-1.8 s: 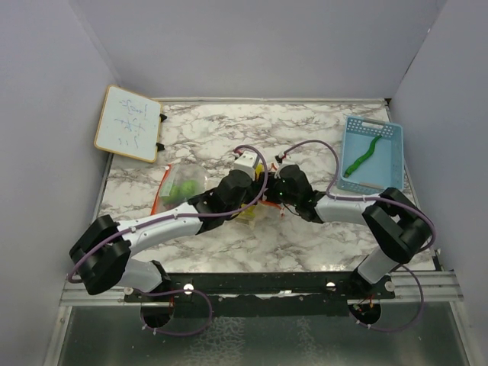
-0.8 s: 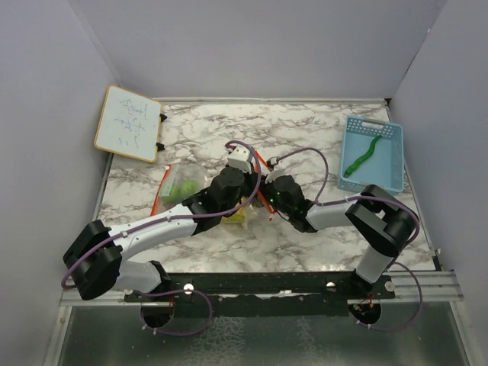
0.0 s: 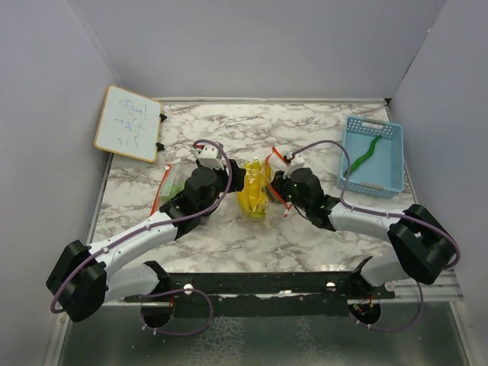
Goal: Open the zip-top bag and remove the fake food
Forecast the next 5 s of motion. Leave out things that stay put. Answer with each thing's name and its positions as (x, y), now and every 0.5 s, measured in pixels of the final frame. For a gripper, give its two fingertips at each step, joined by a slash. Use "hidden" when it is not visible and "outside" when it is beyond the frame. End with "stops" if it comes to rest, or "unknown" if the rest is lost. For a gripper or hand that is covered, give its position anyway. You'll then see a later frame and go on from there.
clear zip-top bag with orange zipper: (259, 188) (267, 186) (275, 185) (275, 184) (274, 183) (275, 181) (275, 180) (268, 182) (251, 186) stops
yellow banana bunch: (253, 189) (259, 189) (265, 190) (264, 188) (263, 187) (265, 186) (268, 184) (269, 183) (253, 186) stops
robot's left gripper: (227, 168)/(245, 170) (218, 177)/(239, 175) (225, 174)/(238, 172) (236, 172)/(239, 172) (232, 178)/(237, 179) (240, 182)/(240, 182) (229, 178)/(229, 178) (217, 177)/(217, 177) stops
robot's right gripper: (264, 188)/(268, 187) (276, 179)/(279, 178) (277, 185)/(278, 183) (274, 186)/(275, 184) (273, 181)/(275, 179) (274, 182)/(275, 180) (283, 177)/(284, 175) (295, 170)/(296, 169) (293, 172)/(296, 170) (289, 172)/(292, 172) (277, 178)/(282, 176)

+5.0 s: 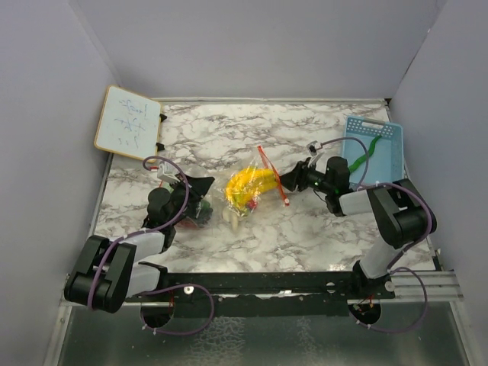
yellow banana bunch: (250, 188) (250, 186) (249, 187) (249, 188) (252, 188) (266, 174) (293, 158) (324, 135) (342, 136) (360, 137) (373, 138)
small red strawberry: (252, 204) (254, 204) (254, 205) (253, 207) (251, 210) (247, 202) (243, 199) stops
robot's right gripper: (276, 179)/(281, 176) (269, 184)/(279, 176) (266, 182)/(280, 171) (261, 185)/(265, 175) (267, 191)/(269, 187) (281, 177)/(285, 174) (305, 169)/(311, 168) (338, 148)/(344, 149) (370, 162)/(374, 166) (374, 169)/(378, 174) (374, 155)/(378, 159)

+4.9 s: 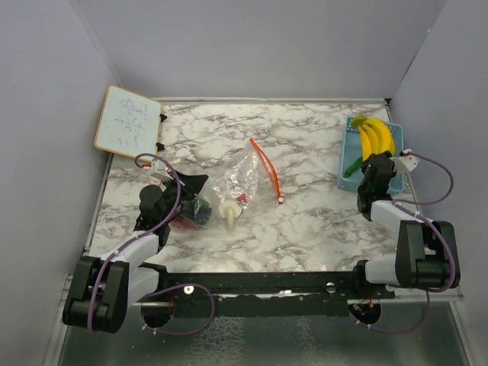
clear zip-top bag with orange zipper: (242, 183) (242, 184) (243, 185) (243, 185) (244, 188) (241, 194) (238, 200) (238, 202) (239, 202) (242, 201) (244, 200)
small red strawberry: (242, 198) (242, 199) (242, 200) (243, 201) (244, 204) (242, 208) (241, 214) (241, 215) (243, 214) (259, 199) (307, 170)
cream-white mushroom: (230, 212) (230, 213) (231, 213) (232, 214) (231, 216) (228, 218) stops
robot's right gripper: (375, 156)/(379, 161) (365, 140)/(379, 155) (342, 143)/(358, 150) (294, 166)/(296, 166) (269, 179)/(270, 178) (248, 201)/(249, 200) (236, 211)/(239, 205) (238, 219)/(242, 211) (242, 215)/(244, 212) (257, 201)/(261, 197) (305, 171)/(310, 170)

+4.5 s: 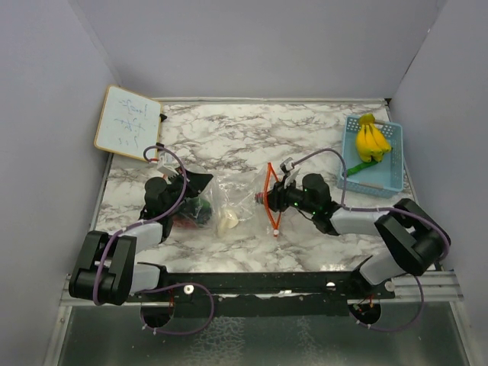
clear zip-top bag with orange zipper: (242, 201) (244, 200) (244, 200) (244, 199) (246, 183) (254, 183) (254, 182) (254, 186) (252, 191) (248, 197) (245, 200)
small red strawberry: (260, 198) (311, 168) (352, 160) (356, 176) hidden (377, 182) (377, 182) (377, 182) (377, 182) hidden (377, 182)
cream-white mushroom: (227, 220) (229, 219) (229, 218) (229, 217) (228, 204) (234, 200) (237, 200) (242, 205) (241, 209) (238, 214) (236, 215)
robot's left gripper: (211, 174)/(212, 174) (212, 174)/(212, 174) (211, 174)/(211, 174) (212, 175)/(212, 175) (213, 161)/(213, 161) (230, 158)/(230, 158) (235, 161)/(235, 161) (234, 163)/(235, 163) (234, 171)/(234, 171) stops
robot's right gripper: (260, 198)/(263, 195) (310, 168)/(316, 168) (356, 158)/(362, 161) (353, 160)/(373, 168) (316, 176)/(330, 176) (301, 186)/(309, 186) (289, 186)/(297, 185) (278, 189)/(285, 187) (259, 202)/(262, 198) (252, 205)/(257, 200) (245, 213)/(248, 207)

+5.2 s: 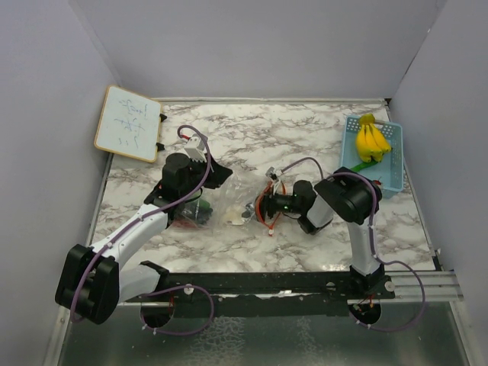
clear zip-top bag with orange zipper: (243, 201) (237, 204) (238, 206) (246, 201) (250, 194) (247, 193) (246, 193) (247, 193) (243, 185) (229, 166) (208, 141)
cream-white mushroom: (235, 216) (228, 218) (230, 219) (244, 207) (268, 191) (298, 175) (334, 160) (358, 165) hidden hidden hidden
robot's left gripper: (232, 171)/(232, 171) (232, 171)/(232, 171) (230, 173)/(230, 173) (226, 172)/(226, 172) (222, 171)/(222, 171) (216, 171)/(216, 171) (216, 173)/(216, 173) (217, 172)/(217, 172) (217, 171)/(217, 171) (197, 136)/(197, 136) (164, 141)/(177, 132)
robot's right gripper: (242, 215)/(245, 207) (230, 216)/(233, 210) (237, 214)/(238, 214) (250, 203)/(251, 203) (275, 188)/(275, 188) (300, 177)/(301, 177) (352, 157)/(353, 157) (370, 169)/(371, 169) (362, 163)/(379, 170) (356, 161)/(371, 165) (336, 163)/(352, 164)

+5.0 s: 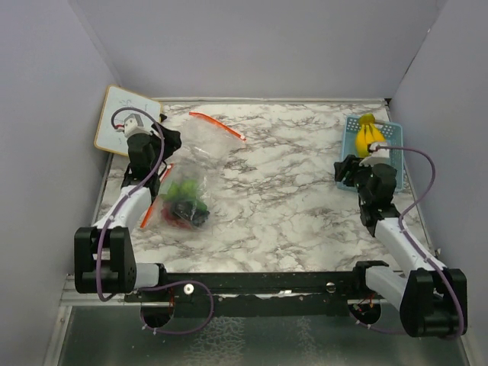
clear zip-top bag with orange zipper: (207, 141) (207, 141) (207, 140) (221, 129) (240, 119) (244, 118) stops
zip-top bag of green, red and dark fake food: (180, 197) (180, 197) (181, 197) (205, 189) (238, 182) (247, 181) (248, 181) (249, 181) stops
robot's left gripper: (164, 141)/(177, 132) (155, 148)/(170, 140) (154, 161)/(171, 154) (155, 163)/(170, 157) (161, 163)/(174, 158) (187, 175)/(200, 173) (193, 182)/(208, 179) (199, 194)/(217, 189) (207, 194)/(223, 189) (216, 189)/(224, 186) (223, 181)/(223, 181)
robot's right gripper: (336, 163)/(351, 164) (248, 175)/(266, 166) (198, 192)/(214, 180) (217, 183)/(218, 183) (266, 174)/(267, 174) (274, 174)/(289, 169) (254, 163)/(268, 157) (254, 175)/(254, 175) (259, 183)/(260, 183) stops

